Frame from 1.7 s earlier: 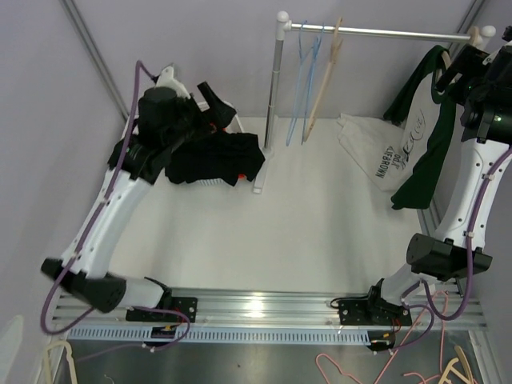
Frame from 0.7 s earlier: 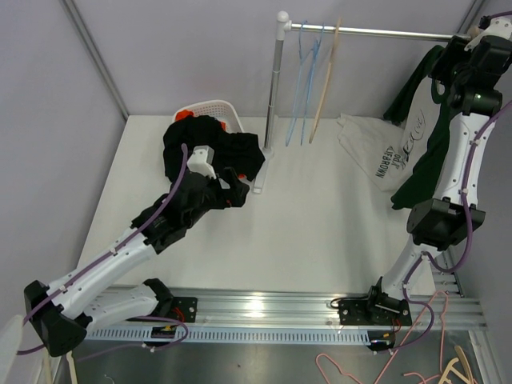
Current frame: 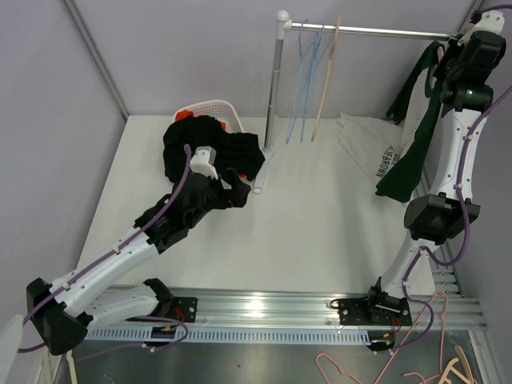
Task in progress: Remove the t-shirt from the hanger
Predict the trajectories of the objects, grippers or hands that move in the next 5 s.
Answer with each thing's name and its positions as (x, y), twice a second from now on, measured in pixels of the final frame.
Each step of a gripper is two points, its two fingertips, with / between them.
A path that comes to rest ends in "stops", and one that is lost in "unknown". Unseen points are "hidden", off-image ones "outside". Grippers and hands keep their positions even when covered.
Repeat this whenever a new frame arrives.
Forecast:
green and white t-shirt: (404, 133) (391, 130) (382, 127) (377, 125) (371, 124) (366, 134) (365, 176) (364, 197) (365, 200) (356, 202) (345, 214)
beige wooden hanger: (439, 75) (417, 79) (398, 80) (385, 80) (377, 78) (378, 85) (389, 124) (389, 145) (390, 148) (381, 157) (388, 170)
robot's left gripper: (222, 187)/(249, 187) (220, 186)/(247, 188) (220, 188)/(248, 190) (220, 189)/(248, 191) (221, 189)/(249, 192) (230, 180)/(259, 185) (274, 187)/(301, 210) (335, 215)/(356, 252) (351, 226)/(367, 261) (352, 245)/(352, 245) (338, 255)/(338, 255)
robot's right gripper: (444, 61)/(444, 61) (420, 58)/(420, 58) (394, 61)/(397, 61) (393, 51)/(396, 52) (390, 50)/(390, 50) (394, 49)/(395, 49) (410, 101)/(410, 102) (420, 131)/(420, 131) (415, 132)/(415, 132) (403, 132)/(403, 132) (398, 145)/(398, 145)

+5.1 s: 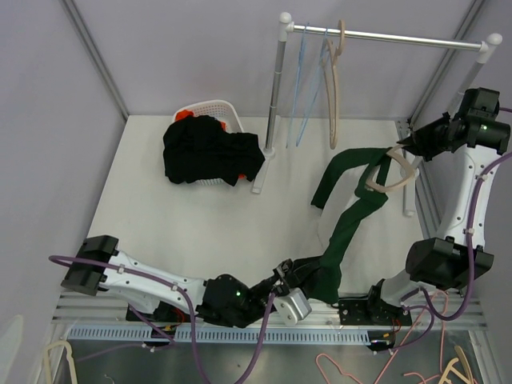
green and white t-shirt: (344, 216) (322, 216) (282, 177) (242, 149) (213, 115) (205, 113) (204, 143) (209, 158) stops
beige wooden hanger: (390, 171) (385, 176) (392, 165) (392, 125) (381, 94) (367, 91) (354, 91) (363, 93) stops
robot's left gripper: (336, 253)/(336, 253) (302, 195)/(302, 195) (273, 169)/(273, 169) (256, 37)/(256, 37) outside outside (201, 72)/(201, 72) (212, 123)/(212, 123) (216, 135)/(217, 135) (204, 114)/(224, 100) (174, 136)/(196, 119)
robot's right gripper: (400, 144)/(400, 145) (415, 136)/(416, 136) (422, 132)/(422, 132) (416, 74)/(416, 74) (395, 51)/(395, 51) (377, 49)/(378, 49) (361, 54)/(361, 54) (362, 62)/(366, 63) (367, 65)/(394, 70) (387, 64)/(422, 71) (385, 105)/(418, 114)

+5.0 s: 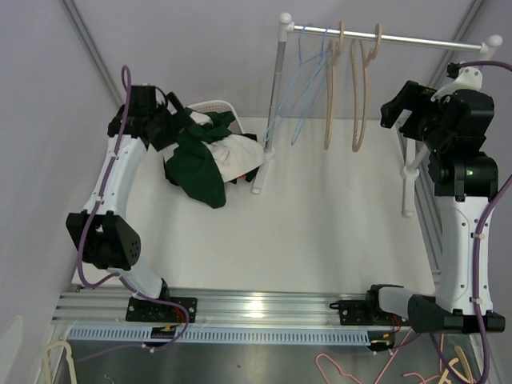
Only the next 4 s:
green and white t-shirt: (210, 156) (210, 155) (210, 154) (210, 152) (215, 144) (219, 138) stops
robot's left gripper: (174, 142)/(195, 125) (179, 171)/(193, 151) (184, 169)/(192, 157) (185, 155)/(189, 149) (199, 131)/(199, 131) (219, 148)/(219, 148) (205, 141)/(217, 132) (191, 162)/(217, 151) (178, 204)/(203, 202)
robot's right gripper: (384, 106)/(418, 116) (378, 117)/(410, 126) (377, 117)/(408, 125) (373, 119)/(404, 127) (372, 119)/(402, 127) (372, 119)/(402, 127) (371, 119)/(401, 127) (371, 147)/(400, 156) (345, 201)/(368, 207)

